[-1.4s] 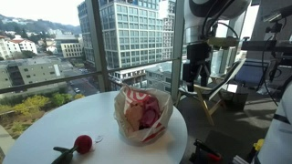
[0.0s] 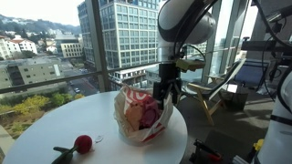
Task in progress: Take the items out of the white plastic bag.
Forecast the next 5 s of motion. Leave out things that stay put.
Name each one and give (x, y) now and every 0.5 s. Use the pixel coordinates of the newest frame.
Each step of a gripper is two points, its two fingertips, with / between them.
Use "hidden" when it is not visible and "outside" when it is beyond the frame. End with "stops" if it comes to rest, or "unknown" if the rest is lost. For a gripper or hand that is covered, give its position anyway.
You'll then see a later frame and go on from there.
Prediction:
peach cloth: (134, 116) (134, 116) (134, 116) (134, 117) (135, 118) (135, 117) (127, 115) (109, 116) (92, 118) (71, 131) (68, 138)
pink cloth: (150, 114) (150, 115) (150, 115) (150, 116) (151, 117) (150, 116) (143, 114) (129, 114) (116, 114) (100, 124) (95, 128)
gripper: (174, 103)/(162, 109) (152, 110)/(139, 116) (146, 106)/(135, 112) (150, 107)/(139, 113) (150, 110)/(142, 114) (150, 113)/(147, 114) (144, 103)/(141, 104) (134, 89)/(131, 89) (111, 87)/(107, 88) (85, 112)/(81, 114) (79, 117)/(75, 120)

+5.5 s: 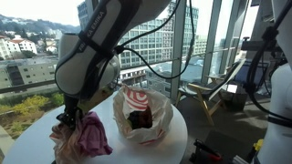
peach cloth: (67, 145) (72, 151) stops
pink cloth: (94, 136) (102, 149) stops
brown plush toy: (146, 118) (146, 118) (146, 118) (146, 118) (146, 119) (147, 119) (147, 118) (145, 114) (146, 115) (153, 128) (157, 140)
light green toy: (130, 125) (130, 125) (130, 125) (130, 125) (130, 125) (130, 126) (130, 125) (127, 125) (124, 125) hidden hidden
white plastic bag with red logo: (143, 116) (143, 116) (143, 116) (143, 116) (143, 116) (144, 117) (144, 116) (141, 116) (138, 118) (139, 121) (139, 124)
gripper: (78, 125)/(73, 129) (98, 110)/(85, 118) (137, 99)/(124, 106) (144, 105)/(133, 111) (147, 108)/(137, 115) (148, 114)/(138, 120) (147, 115)/(141, 118) (141, 111)/(139, 111) (133, 97)/(131, 97) (131, 99)/(128, 100) (140, 105)/(137, 106)

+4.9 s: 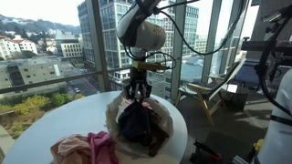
dark blue cloth: (135, 123) (122, 116) (109, 109) (94, 113) (84, 116) (67, 114) (69, 124) (74, 130) stops
brown plush toy: (157, 138) (155, 146) (153, 154) (153, 161) stops
gripper: (140, 106)/(138, 107) (128, 97)/(125, 97) (102, 78)/(99, 78) (70, 68)/(66, 68) (58, 74)/(55, 75) (47, 70)/(44, 70) (63, 85)/(54, 87) (96, 87)/(78, 92) (128, 98)/(114, 105) (131, 103)/(119, 110) (137, 111)/(125, 118)

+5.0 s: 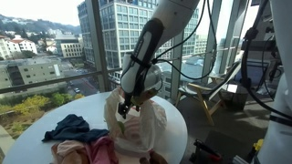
light green toy: (120, 127) (120, 127) (120, 128) (118, 128) (116, 128) (115, 127) (116, 126) (122, 124) (124, 133) (120, 154) hidden
white plastic bag with red logo: (135, 121) (135, 121) (135, 121) (132, 120) (130, 120) stops
gripper: (137, 111)/(125, 118) (140, 117)/(129, 125) (133, 122)/(122, 130) (128, 122)/(116, 130) (125, 121)/(113, 129) (120, 125)/(108, 132) (120, 123)/(110, 128) (129, 121)/(119, 127) (129, 128)/(119, 137) (133, 160)/outside outside

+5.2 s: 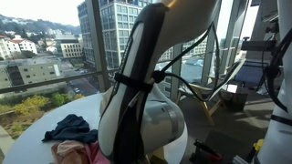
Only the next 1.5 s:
gripper: outside (128, 162)/outside (123, 136)/(111, 153) (139, 115)/(128, 126)

